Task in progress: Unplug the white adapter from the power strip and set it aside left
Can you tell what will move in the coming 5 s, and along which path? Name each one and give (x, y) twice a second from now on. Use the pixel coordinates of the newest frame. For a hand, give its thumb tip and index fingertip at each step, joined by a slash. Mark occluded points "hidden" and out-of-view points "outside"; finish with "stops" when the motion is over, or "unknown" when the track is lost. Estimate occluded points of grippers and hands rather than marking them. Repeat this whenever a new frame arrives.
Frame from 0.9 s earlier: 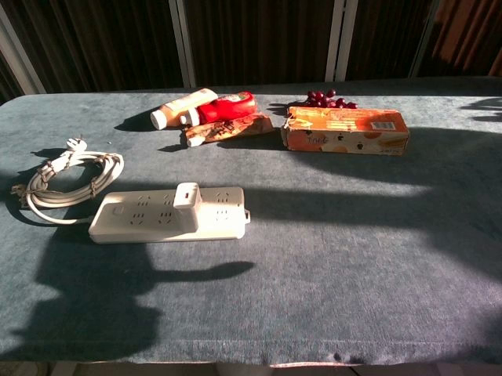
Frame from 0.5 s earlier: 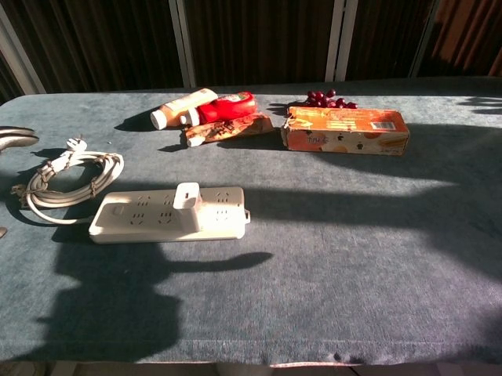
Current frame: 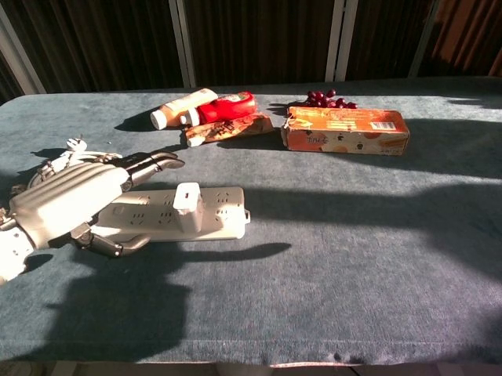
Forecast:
white adapter: (187, 207) (187, 207) (187, 207) (187, 207) (189, 208) (190, 204) (193, 204) (193, 207) (193, 201) (173, 183) (84, 144)
white power strip: (169, 215) (169, 215) (169, 215) (169, 215) (169, 216) (171, 213) (175, 214) (174, 217) (171, 223) (172, 225) (180, 221)
left robot hand: (150, 237)/(184, 164) (195, 237)/(230, 168) (199, 239)/(232, 175) (201, 237)/(232, 174) (202, 233)/(227, 193) (203, 226)/(224, 190) (207, 225)/(229, 189) (208, 228)/(230, 192) (208, 224)/(229, 186) (190, 207)/(209, 169) (102, 164)/(120, 127)
right robot hand: outside outside outside outside outside (414, 234)/(362, 161) (326, 230)/(267, 192) (277, 241)/(220, 220) (270, 253)/(216, 235) (278, 246)/(225, 222) (329, 203)/(278, 147)

